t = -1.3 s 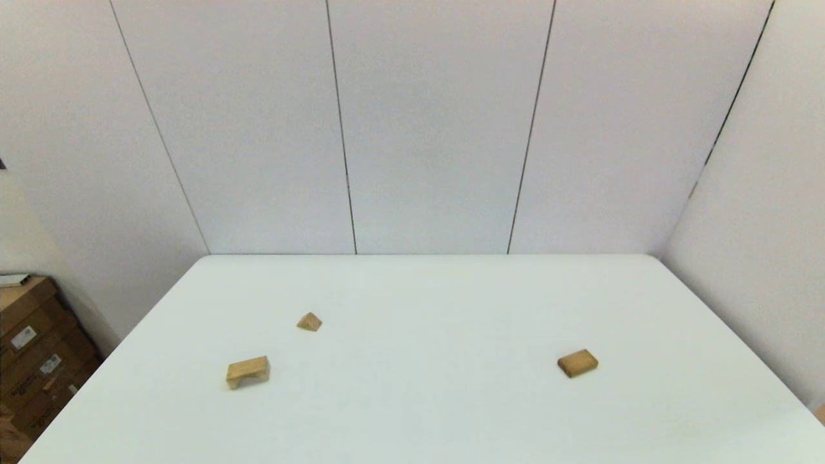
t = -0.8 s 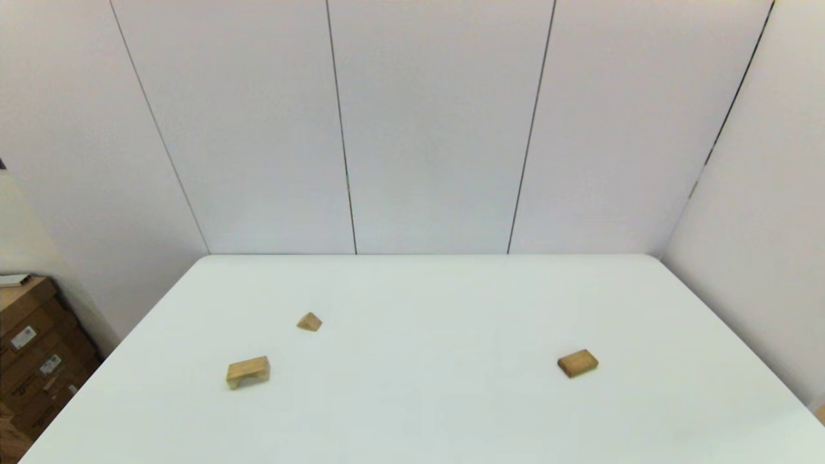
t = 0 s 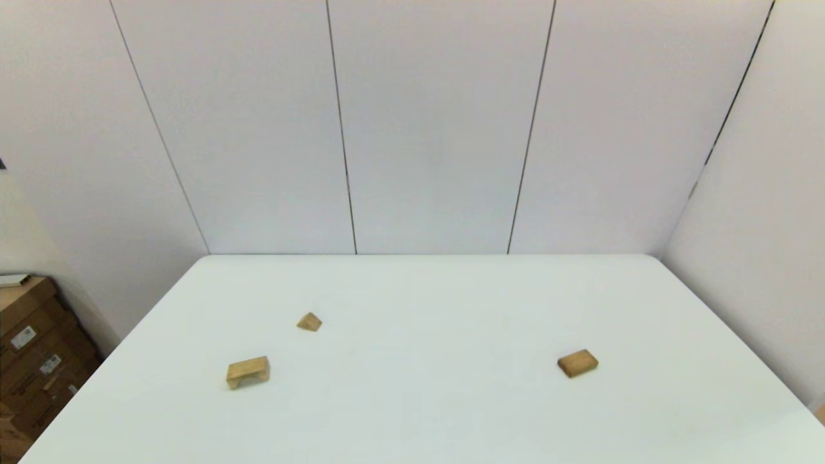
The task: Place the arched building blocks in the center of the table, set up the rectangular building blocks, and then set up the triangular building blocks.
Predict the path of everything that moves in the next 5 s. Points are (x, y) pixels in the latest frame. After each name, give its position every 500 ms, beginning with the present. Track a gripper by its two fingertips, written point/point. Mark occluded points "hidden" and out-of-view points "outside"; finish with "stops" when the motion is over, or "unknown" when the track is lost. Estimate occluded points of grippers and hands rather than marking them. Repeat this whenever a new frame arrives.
robot's left gripper: outside outside outside/(69, 370) (87, 319)/(167, 325) (140, 319)/(197, 343) (190, 312)/(216, 357) (227, 333)/(243, 381) (236, 347)/(244, 396) (241, 352)/(247, 400) (244, 361)/(249, 392) (245, 374)/(247, 385)

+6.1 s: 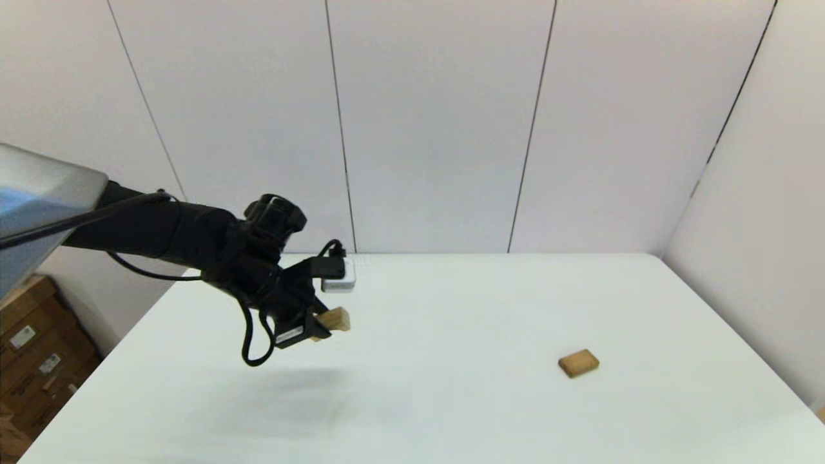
arched wooden block: (329, 324) (391, 348) (418, 380) (419, 391) (422, 396) (426, 395) (428, 394) (427, 393) (427, 391) (430, 389) (433, 389)
robot's left gripper: (325, 319)/(326, 332) (392, 343)/(391, 359) (416, 372)/(414, 388) (417, 384)/(416, 399) (420, 388)/(420, 404) (424, 387)/(424, 402) (425, 386)/(426, 401) (423, 385)/(424, 400) (424, 383)/(425, 398) (428, 380)/(428, 395) (431, 379)/(432, 394)

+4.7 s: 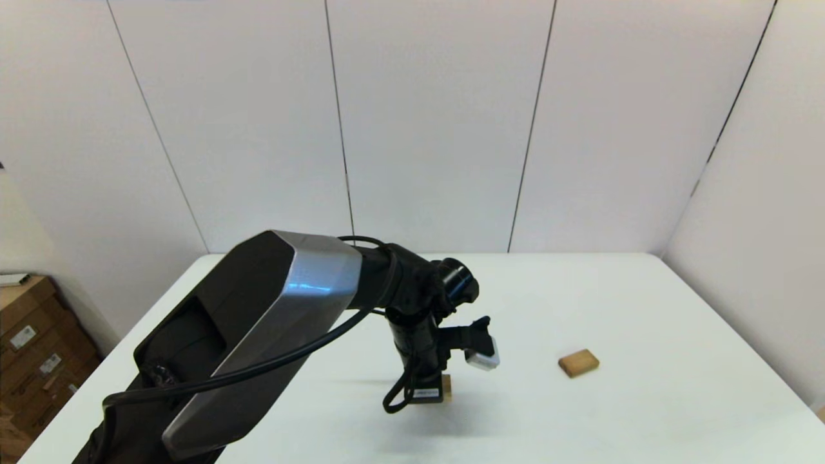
robot's left gripper: (429, 379)/(430, 394) (432, 380)/(433, 395) (434, 380)/(435, 395) (434, 374)/(435, 402) (433, 356)/(435, 404) (403, 307)/(410, 363) (308, 219)/(334, 282) (24, 235)/(92, 311) outside outside outside

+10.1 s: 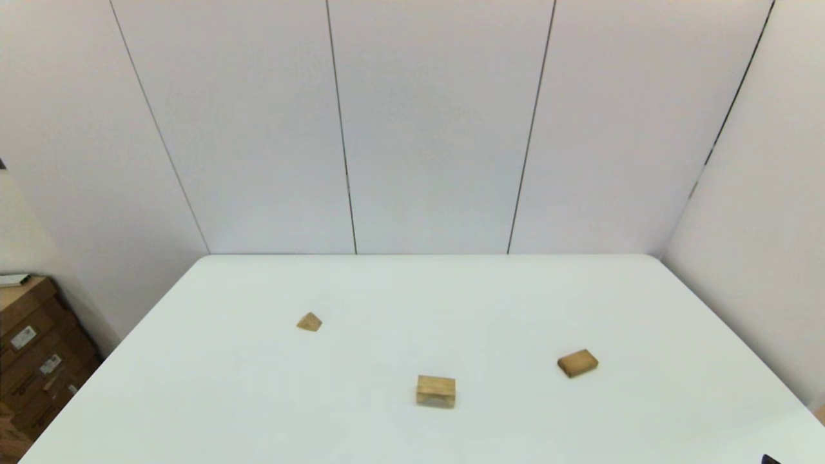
robot's right gripper: (774, 463)/outside (691, 389)/(764, 379) (625, 354)/(682, 341) (589, 336)/(639, 325) (576, 332)/(622, 321) (575, 337)/(625, 334) (574, 334)/(627, 338) (577, 340)/(639, 373) (560, 326)/(614, 369) (558, 336)/(609, 377) (556, 342)/(606, 382)

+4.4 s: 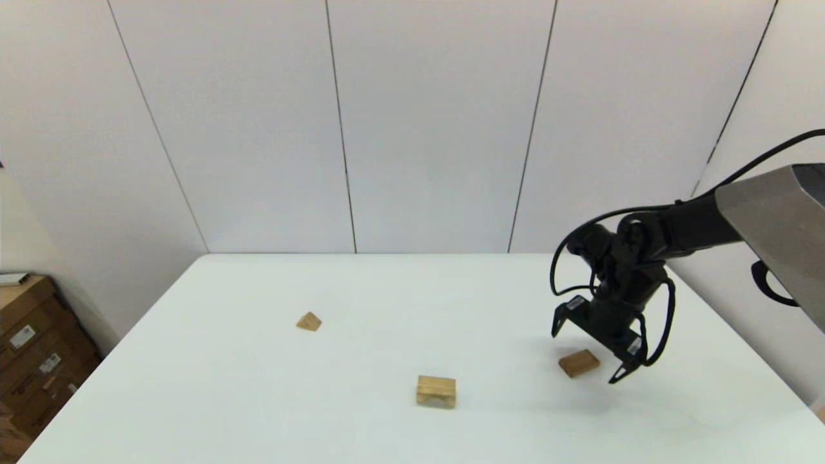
rectangular wooden block: (577, 363) (577, 363) (577, 363) (578, 360) (581, 348) (572, 313) (544, 305) (530, 334) (516, 363) (483, 363) (455, 371)
robot's right gripper: (559, 334)/(610, 375) (556, 342)/(607, 382) (556, 344)/(601, 379) (573, 358)/(585, 367) (574, 347)/(585, 355) (567, 311)/(580, 316) (543, 307)/(554, 304) (538, 339)/(539, 326) (524, 370)/(518, 355) (491, 368)/(486, 354) (461, 376)/(459, 362)

